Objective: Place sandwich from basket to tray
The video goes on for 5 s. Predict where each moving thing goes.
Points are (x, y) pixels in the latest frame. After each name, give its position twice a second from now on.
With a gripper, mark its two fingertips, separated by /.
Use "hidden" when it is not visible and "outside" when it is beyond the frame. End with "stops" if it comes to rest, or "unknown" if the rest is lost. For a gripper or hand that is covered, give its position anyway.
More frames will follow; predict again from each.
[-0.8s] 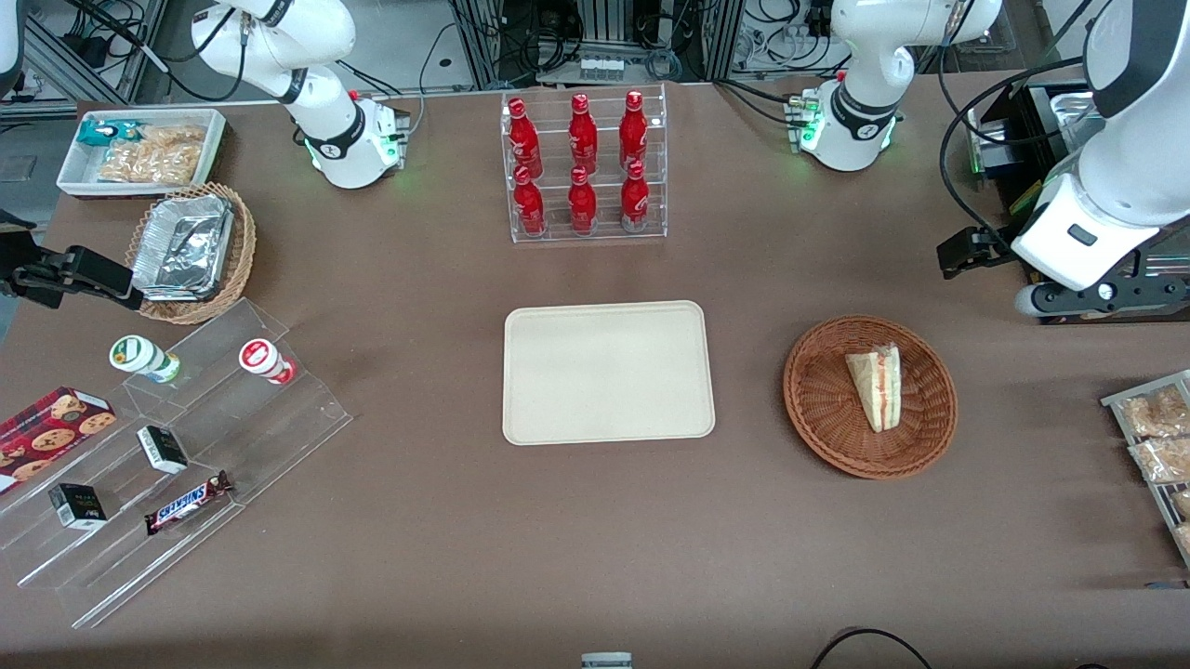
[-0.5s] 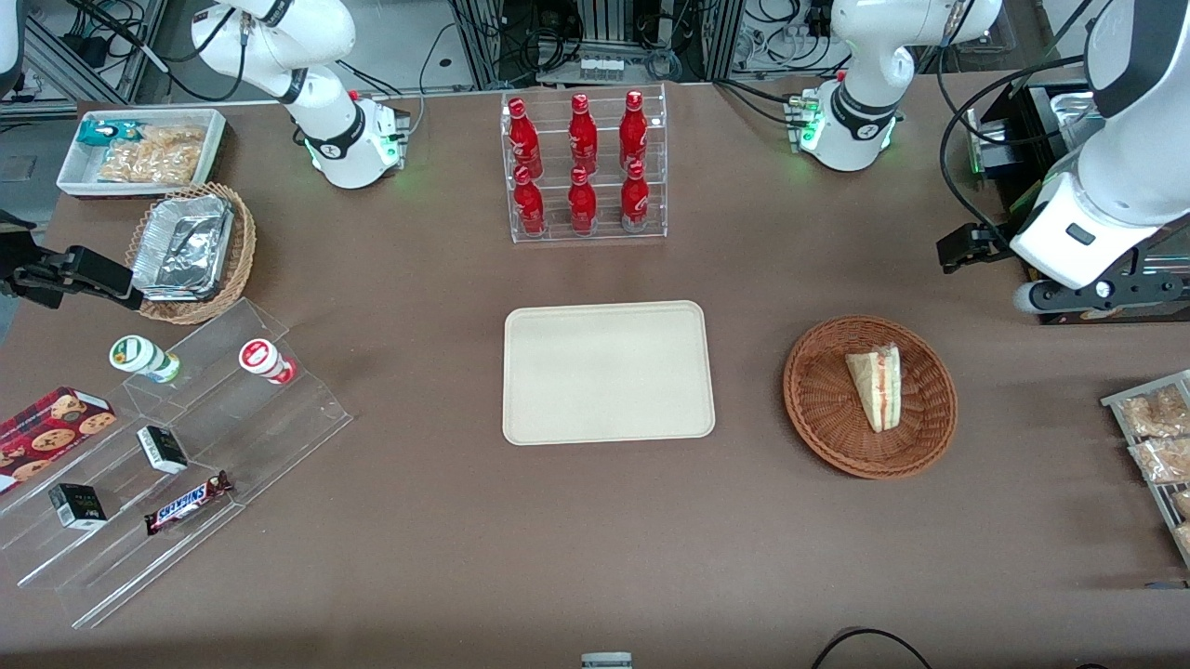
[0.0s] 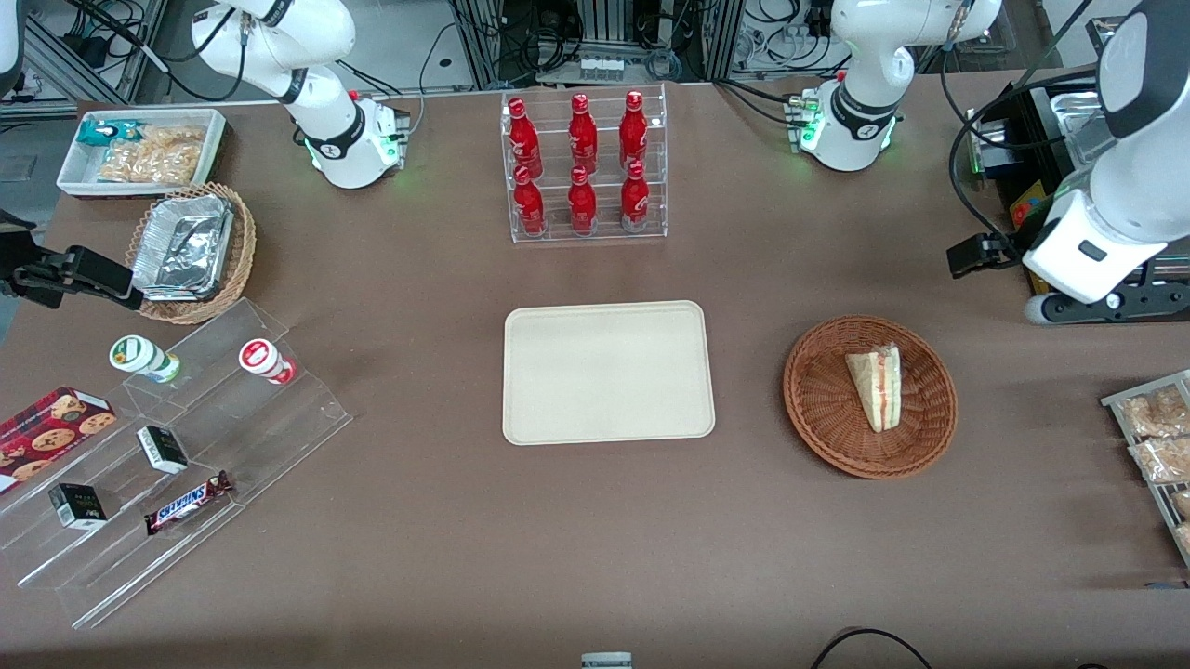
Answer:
wrapped triangular sandwich: (876, 387) (876, 387) (876, 387) (876, 387) (876, 387) (876, 387) (876, 387) (879, 397) (875, 414) (809, 413) (732, 409)
gripper: (958, 271)/(1033, 262) (985, 300)/(1052, 285) (945, 354)/(997, 329) (898, 377)/(945, 353) (865, 377)/(912, 357) (855, 376)/(901, 356) (858, 373)/(893, 358) (871, 372)/(880, 368) (876, 390)/(884, 387) (814, 387)/(822, 384) (718, 380)/(726, 378)

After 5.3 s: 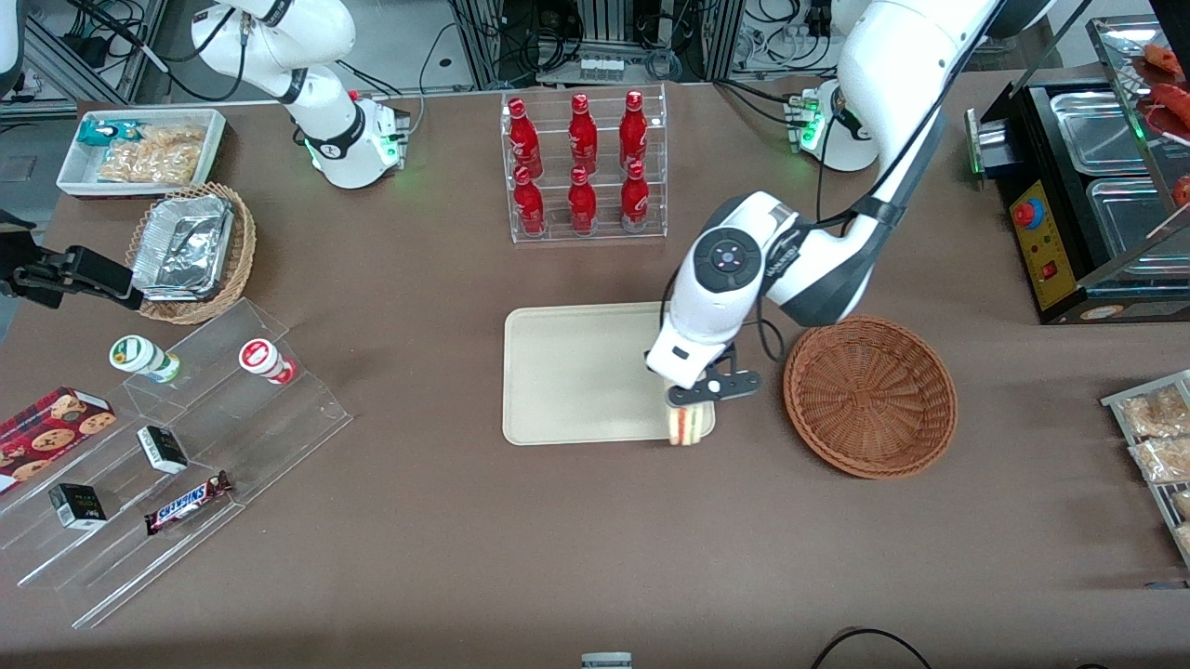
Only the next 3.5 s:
wrapped triangular sandwich: (686, 405) (628, 390) (614, 388) stops
gripper: (677, 374)/(685, 373) (625, 362)/(634, 361) (606, 363)/(615, 362) (587, 373)/(622, 370) (608, 412)/(662, 403) (714, 402)/(775, 383) (886, 333)/(958, 322) (948, 281)/(1027, 274)

